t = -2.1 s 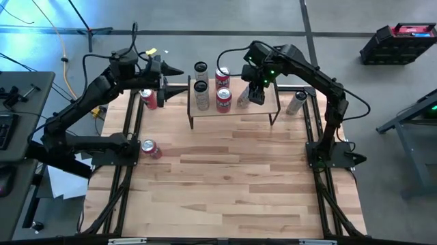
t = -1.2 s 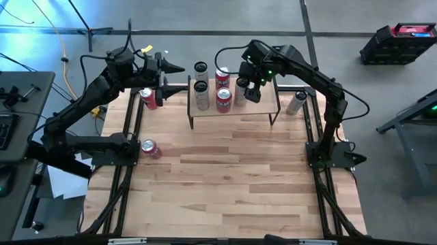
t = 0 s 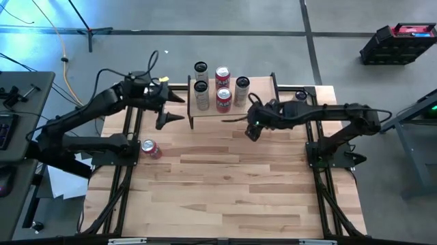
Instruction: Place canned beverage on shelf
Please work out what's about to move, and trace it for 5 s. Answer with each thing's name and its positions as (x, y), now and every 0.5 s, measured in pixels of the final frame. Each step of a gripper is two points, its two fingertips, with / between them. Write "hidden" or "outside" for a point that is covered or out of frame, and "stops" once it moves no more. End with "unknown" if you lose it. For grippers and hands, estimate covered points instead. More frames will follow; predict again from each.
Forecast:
slim silver can: (241, 92) (241, 92) (241, 92) (241, 92) (241, 92) (241, 92) (241, 89) (244, 81) (245, 74) (243, 73) (241, 73)
robot's left gripper: (184, 102)/(184, 117) (178, 100)/(176, 117) (160, 88)/(159, 106) (161, 92)/(159, 107) (160, 89)/(159, 104) (159, 88)/(158, 103) (159, 88)/(159, 103) (161, 88)/(161, 103) (166, 86)/(166, 102) (174, 85)/(176, 99) (175, 85)/(177, 100)
robot's right gripper: (249, 124)/(259, 112) (243, 114)/(255, 105) (237, 109)/(251, 101) (236, 101)/(252, 94) (237, 90)/(255, 84) (234, 85)/(251, 79) (234, 83)/(245, 79) (239, 70)/(250, 67) (241, 62)/(252, 59) (236, 62)/(247, 59) (234, 63)/(244, 59)

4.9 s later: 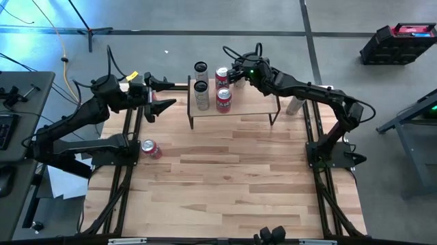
robot's left gripper: (175, 85)/(177, 100) (175, 85)/(177, 100) (175, 85)/(177, 100) (175, 85)/(177, 100) (175, 85)/(177, 100) (175, 89)/(176, 104) (181, 104)/(178, 120) (183, 129)/(178, 145) (174, 125)/(168, 142) stops
robot's right gripper: (234, 63)/(244, 59) (235, 62)/(246, 59) (236, 63)/(247, 60) (235, 63)/(247, 60) (236, 60)/(248, 57) (248, 71)/(260, 64) (282, 98)/(297, 92) (295, 105)/(309, 105) (295, 97)/(310, 99) (296, 91)/(314, 97) (294, 93)/(310, 99)

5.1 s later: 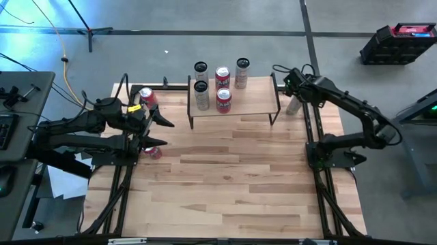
slim silver can: (296, 103) (297, 103) (299, 100) (303, 96) (302, 89) (280, 83) (255, 87) (250, 91) (245, 95) stops
robot's left gripper: (174, 127)/(168, 143) (174, 128)/(168, 144) (174, 128)/(168, 144) (174, 127)/(168, 143) (175, 123)/(168, 140) (171, 115)/(164, 134) (172, 105)/(168, 124) (176, 108)/(173, 126) stops
robot's right gripper: (293, 92)/(310, 99) (293, 96)/(306, 102) (296, 96)/(306, 100) (297, 93)/(308, 95) (301, 81)/(312, 77) (278, 82)/(283, 71) (253, 89)/(254, 78) (246, 94)/(247, 83) (244, 97)/(245, 86) stops

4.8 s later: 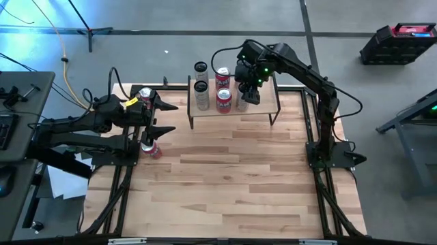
robot's left gripper: (179, 109)/(176, 127) (179, 109)/(176, 127) (179, 109)/(176, 127) (179, 109)/(176, 127) (173, 111)/(166, 128) (163, 142)/(153, 157) (141, 148)/(145, 161) (138, 135)/(146, 148) (142, 135)/(151, 148) (142, 137)/(150, 149) (142, 140)/(150, 153)
robot's right gripper: (242, 98)/(243, 87) (241, 96)/(243, 85) (241, 97)/(243, 84) (239, 93)/(241, 80) (243, 82)/(247, 66) (249, 120)/(253, 102) (239, 147)/(245, 130) (239, 155)/(244, 138) stops

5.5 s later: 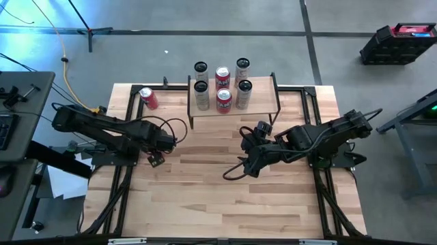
red soda can: (154, 150) (175, 161) (196, 172) (204, 169) (211, 166) (218, 163) stops
robot's left gripper: (147, 145)/(153, 156) (164, 154)/(169, 166) (186, 161)/(189, 174) (210, 155)/(212, 168) (212, 149)/(213, 162) (214, 149)/(214, 162) (218, 150)/(217, 165) (217, 147)/(217, 163) (197, 143)/(197, 160) (187, 145)/(186, 161) (188, 142)/(189, 159)
robot's right gripper: (239, 156)/(244, 139) (239, 160)/(245, 142) (254, 173)/(260, 155) (268, 187)/(277, 172) (265, 183)/(273, 168) (257, 176)/(264, 161) (253, 177)/(261, 162) (250, 176)/(257, 161) (230, 173)/(233, 155) (217, 166)/(217, 150) (218, 164)/(218, 148)

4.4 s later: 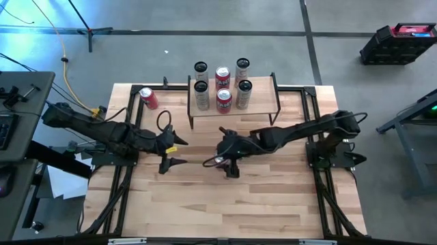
red soda can: (221, 161) (221, 161) (221, 162) (221, 162) (226, 160) (246, 147) (272, 119) (277, 89) (268, 77) (263, 77) (261, 77)
robot's left gripper: (188, 144)/(187, 161) (188, 143)/(189, 159) (188, 142)/(189, 159) (188, 142)/(189, 159) (188, 144)/(187, 161) (185, 142)/(184, 159) (184, 147)/(181, 163) (181, 129)/(181, 145) (177, 102)/(180, 118) (175, 97)/(179, 112) (175, 96)/(180, 111)
robot's right gripper: (216, 167)/(216, 150) (218, 164)/(218, 149) (218, 168)/(218, 152) (219, 167)/(219, 152) (222, 167)/(221, 154) (237, 152)/(236, 137) (272, 126)/(276, 111) (275, 94)/(281, 80) (267, 80)/(270, 68) (262, 77)/(264, 67) (260, 77)/(262, 66)

